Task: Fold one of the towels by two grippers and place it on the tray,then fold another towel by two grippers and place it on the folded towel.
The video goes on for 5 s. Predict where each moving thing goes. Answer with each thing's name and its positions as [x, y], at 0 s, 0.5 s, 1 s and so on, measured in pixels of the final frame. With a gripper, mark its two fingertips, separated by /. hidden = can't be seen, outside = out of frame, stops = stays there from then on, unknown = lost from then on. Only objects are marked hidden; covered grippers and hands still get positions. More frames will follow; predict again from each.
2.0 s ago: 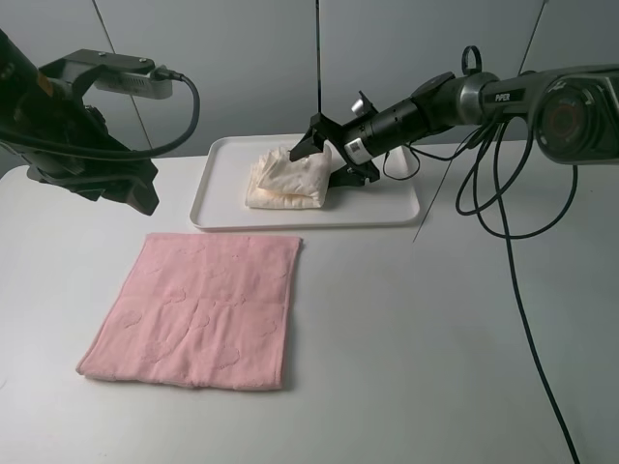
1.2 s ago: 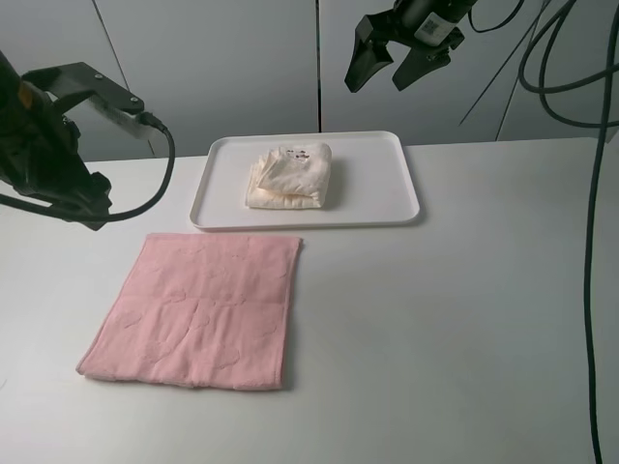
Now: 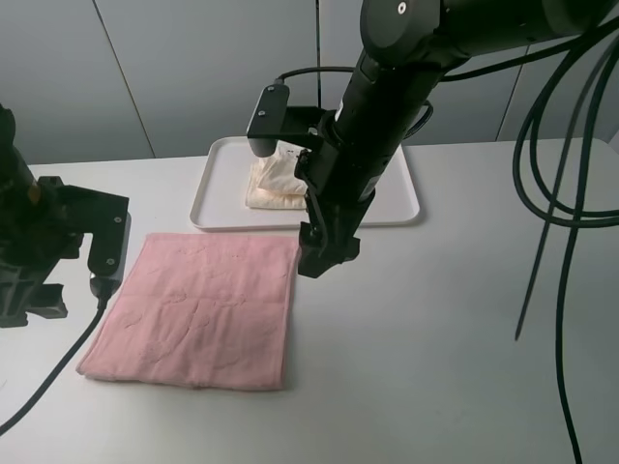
left gripper: [54, 317]/[12, 326] [68, 368]/[20, 382] [76, 398]/[25, 414] stops
right gripper: [309, 276]/[347, 259] [291, 324]/[321, 309] [281, 356]/[304, 342] [278, 389]/[296, 373] [274, 412]/[289, 394] [272, 420]/[287, 403] [267, 427]/[283, 408] [261, 433]/[278, 410] [259, 432]/[275, 408] [265, 437]/[280, 409] [260, 434]/[279, 385]

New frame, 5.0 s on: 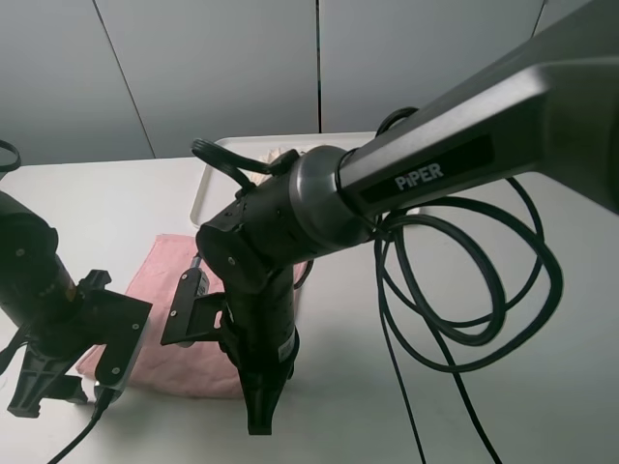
pink towel: [204, 314] [208, 315] [212, 307] [218, 290] [227, 269] [231, 266] stops
left gripper: [77, 402]/[22, 417] [96, 377]/[39, 407] [98, 358]/[40, 398] [107, 322]/[59, 369] [129, 271]/[104, 315] [145, 268]/[131, 307] [152, 248]/[144, 275] [152, 246]/[147, 260] [154, 256]/[126, 258] [157, 268]/[120, 267] [157, 273]/[120, 274]
right gripper: [259, 434]/[279, 383] [259, 434]/[279, 383] [255, 417]/[281, 364] [253, 376]/[287, 332] [251, 308]/[292, 285] [250, 279]/[296, 257] [248, 265]/[285, 256] [263, 248]/[289, 253] [285, 262]/[331, 242] [292, 272]/[348, 240] [294, 274]/[352, 247]

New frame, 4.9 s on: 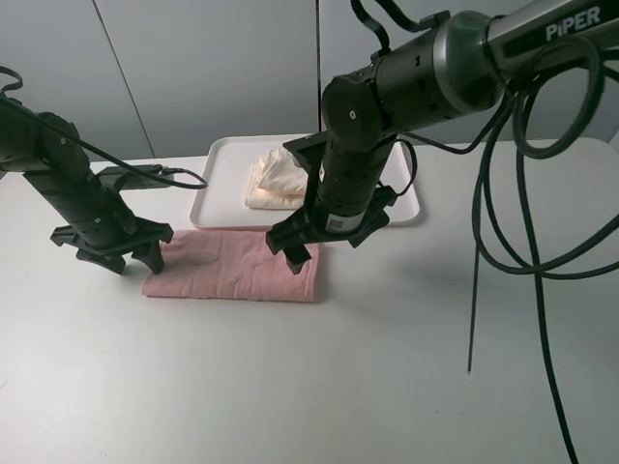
pink towel: [233, 265] [229, 266] [227, 267] [226, 268] [225, 268] [223, 267] [207, 267] [190, 268] [187, 268] stops
right gripper: [296, 274]/[354, 246] [286, 275]/[343, 251] [280, 279]/[335, 258] [284, 285]/[326, 270] [287, 284]/[301, 276] [287, 279]/[300, 271] [248, 272]/[262, 266] [208, 265]/[222, 260] [197, 266]/[211, 262] [188, 267]/[201, 265] [179, 268]/[191, 268]

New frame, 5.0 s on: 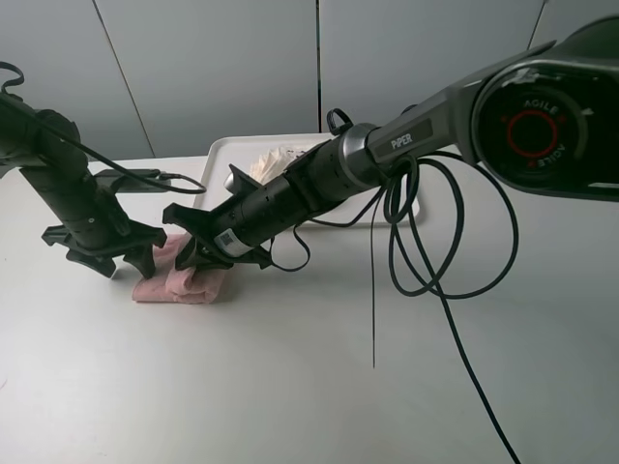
pink towel: [183, 270] [182, 267] [181, 265] [181, 262] [181, 261] [181, 261] [182, 261] [184, 261] [201, 237] [218, 168] [225, 116]
left gripper: [149, 278]/[110, 277] [145, 254]/[106, 252] [141, 229]/[102, 226] [139, 210]/[99, 205] [144, 210]/[105, 206] [150, 210]/[110, 207] [153, 209]/[114, 207] [152, 209]/[113, 207] [137, 210]/[99, 209] [129, 204]/[92, 205] [130, 199]/[94, 200]
right gripper: [178, 268]/[191, 268] [170, 259]/[190, 266] [162, 251]/[189, 264] [167, 237]/[199, 254] [185, 241]/[225, 258] [195, 251]/[239, 268] [198, 264]/[229, 273] [210, 267]/[227, 266] [222, 236]/[237, 231] [236, 165]/[251, 160] [241, 114]/[258, 113]

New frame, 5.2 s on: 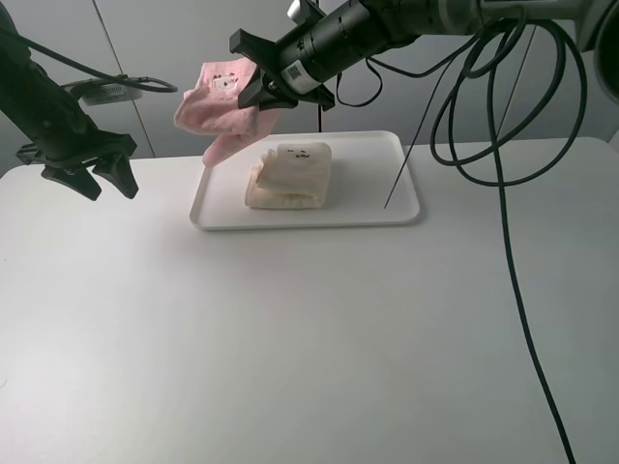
pink towel: [225, 108] [260, 142] [273, 165] [276, 164] stops
left gripper: [132, 198]/[96, 200] [132, 198]/[96, 200] [133, 198]/[97, 200] [126, 174]/[89, 177] [88, 192]/[43, 193] outside outside outside outside outside outside
right gripper: [240, 107]/[257, 108] [271, 138]/[288, 139] [281, 163]/[310, 170] [335, 121]/[386, 110] [409, 119]/[482, 99] outside outside outside outside outside outside

